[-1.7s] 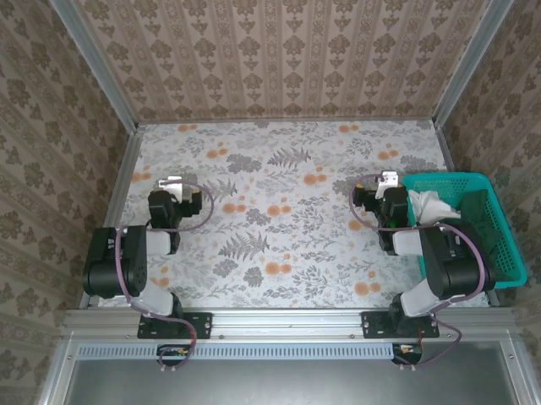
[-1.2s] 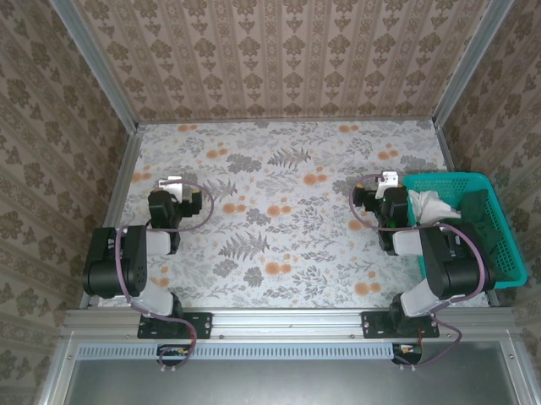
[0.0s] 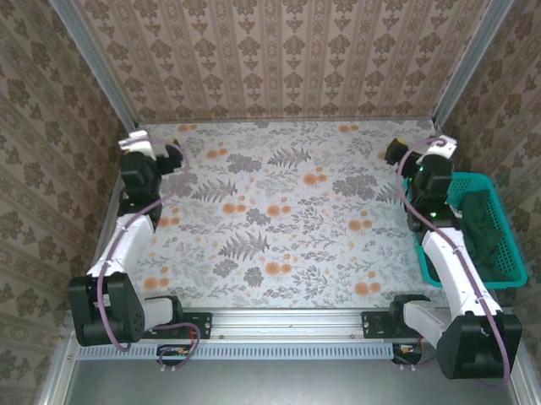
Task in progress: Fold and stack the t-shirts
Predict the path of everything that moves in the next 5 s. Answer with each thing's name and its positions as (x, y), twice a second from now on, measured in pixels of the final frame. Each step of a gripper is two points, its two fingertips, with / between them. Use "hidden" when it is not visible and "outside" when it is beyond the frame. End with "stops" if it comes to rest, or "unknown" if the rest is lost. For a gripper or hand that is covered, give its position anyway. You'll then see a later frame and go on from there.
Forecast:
teal plastic basket: (463, 230) (464, 230) (450, 225) (414, 215) (361, 203) (346, 201) stops
dark green t-shirt: (472, 238) (472, 238) (458, 234) (420, 222) (373, 207) (360, 203) (359, 202) (359, 202) (359, 186) (346, 185) (338, 192)
white t-shirt: (445, 226) (446, 226) (433, 224) (398, 217) (347, 210) (332, 208) stops
robot's left gripper: (138, 150)/(170, 142) (155, 172)/(178, 153) (208, 189)/(232, 178) (201, 193)/(225, 184) (181, 207)/(206, 193) (223, 189)/(249, 182) (340, 189)/(361, 199) (353, 193)/(353, 193) (355, 139)/(355, 139) (235, 34)/(235, 34) (237, 99)/(253, 95)
robot's right gripper: (400, 142)/(431, 155) (400, 168)/(426, 182) (394, 183)/(411, 190) (355, 188)/(362, 188) (280, 202)/(289, 198) (324, 161)/(347, 164) (384, 207)/(407, 221) (390, 226)/(414, 240) (373, 226)/(399, 241) (376, 224)/(402, 241) (377, 223)/(400, 240)

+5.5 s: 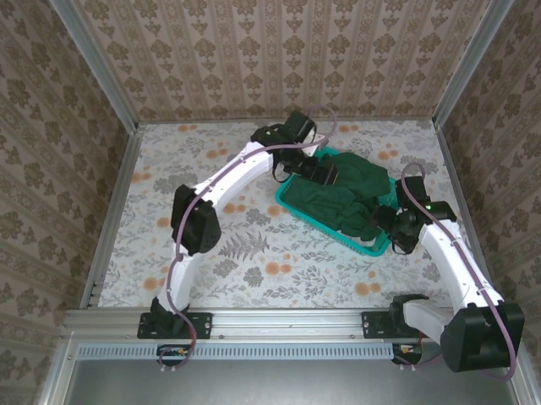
teal plastic basket: (345, 201) (344, 201) (344, 201) (344, 201) (339, 194) (382, 170) (428, 147) (435, 144) stops
dark green t-shirt: (338, 192) (339, 192) (340, 192) (334, 141) (199, 156) (188, 161) (212, 162) (220, 167) (223, 173) (240, 192) (254, 207)
white t-shirt: (331, 208) (331, 208) (331, 208) (333, 208) (331, 201) (370, 176) (412, 152) (420, 148) stops
robot's left gripper: (305, 172)/(330, 179) (310, 182)/(325, 189) (324, 185)/(324, 185) (323, 76)/(323, 76) (126, 41)/(126, 41) (171, 90)/(171, 90) (213, 98)/(213, 98) (241, 111)/(241, 111) (250, 119)/(250, 119) (274, 141)/(276, 141) (233, 158)/(257, 149)
robot's right gripper: (373, 225)/(396, 242) (369, 220)/(394, 235) (369, 220)/(394, 235) (372, 221)/(395, 237) (379, 229)/(384, 233) (406, 207)/(408, 212) (437, 188)/(439, 192) (441, 181)/(442, 186) (432, 160)/(439, 185) (399, 155)/(418, 178) (344, 216)/(366, 228)

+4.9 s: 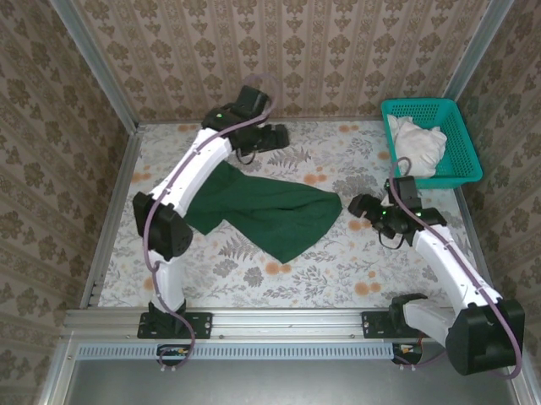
dark green t-shirt: (254, 207) (254, 207) (254, 207) (254, 207) (254, 193) (264, 160) (264, 134) (264, 108) (241, 120) (260, 186) (273, 211)
robot's left gripper: (257, 148)/(283, 142) (175, 210)/(191, 195) (177, 224)/(187, 216) (182, 225)/(189, 220) (189, 194)/(189, 194) (190, 95)/(190, 95) (190, 64)/(190, 64) (183, 25)/(183, 25) (118, 2)/(118, 2) (195, 46)/(200, 45) (176, 141)/(201, 134)
robot's right gripper: (353, 208)/(374, 222) (303, 234)/(324, 237) (280, 257)/(298, 252) (283, 258)/(293, 254) (293, 228)/(294, 227) (311, 151)/(311, 151) (331, 121)/(332, 121) (339, 72)/(340, 72) (358, 79)/(359, 79) (319, 100)/(328, 101) (355, 130)/(372, 138)

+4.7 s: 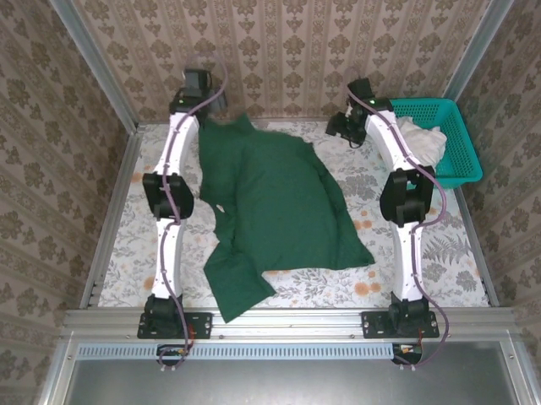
robot's left gripper: (192, 103)/(217, 97) (169, 148)/(190, 138) (187, 185)/(204, 173) (192, 184)/(204, 174) (198, 179)/(198, 179) (196, 176)/(196, 176) (185, 178)/(185, 178) (182, 177)/(182, 177) stops
robot's right gripper: (332, 131)/(348, 137) (333, 134)/(348, 139) (299, 154)/(310, 155) (302, 152)/(312, 153) (304, 156)/(308, 157) (312, 155)/(312, 155) (320, 144)/(321, 145) (299, 145)/(309, 146) (294, 153)/(305, 154) stops

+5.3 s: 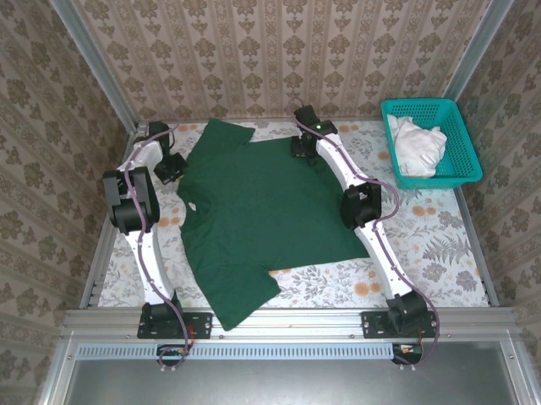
dark green t-shirt: (266, 213) (266, 212) (265, 212) (256, 205) (249, 199) stops
robot's left gripper: (179, 177)/(179, 177) (179, 177)/(179, 177) (175, 174)/(175, 174) (168, 155)/(168, 155) (152, 152)/(165, 140) (168, 214)/(183, 202) (184, 245)/(200, 235) (188, 277)/(202, 269) (188, 298)/(200, 291) (193, 297)/(200, 293) (192, 290)/(192, 290)
robot's right gripper: (296, 153)/(303, 154) (300, 153)/(300, 153) (323, 141)/(323, 141) (352, 127)/(352, 127) (360, 114)/(372, 121) (368, 125)/(387, 133) (357, 228)/(375, 234) (350, 250)/(368, 253) (340, 241)/(356, 242) (342, 243)/(354, 244) (356, 236)/(357, 236)

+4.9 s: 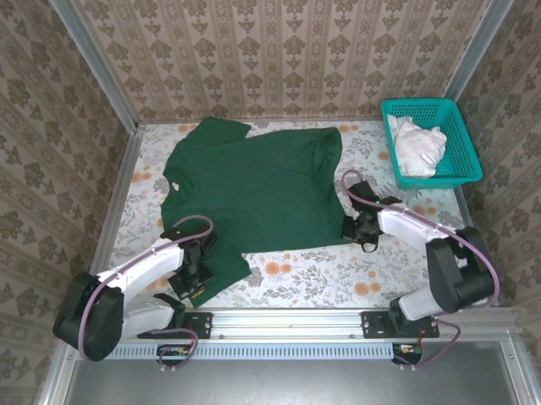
dark green t-shirt: (249, 199) (260, 205) (260, 205) (260, 205) (260, 204) (266, 200) (269, 199) (267, 203) stops
robot's left gripper: (194, 294)/(194, 294) (189, 286)/(189, 286) (196, 294)/(205, 289) (200, 300)/(213, 294) (212, 295)/(212, 295) (189, 250)/(189, 250) (178, 261)/(178, 261) (170, 247)/(185, 238) (192, 199)/(203, 194) (196, 192)/(206, 188) (191, 191)/(202, 187)
robot's right gripper: (350, 239)/(351, 239) (359, 249)/(363, 254) (363, 244)/(371, 252) (365, 245)/(374, 251) (366, 248)/(369, 250) (375, 237)/(375, 237) (381, 254)/(383, 258) (369, 223)/(378, 232) (316, 183)/(326, 187) (327, 184)/(338, 186) (331, 191)/(337, 192)

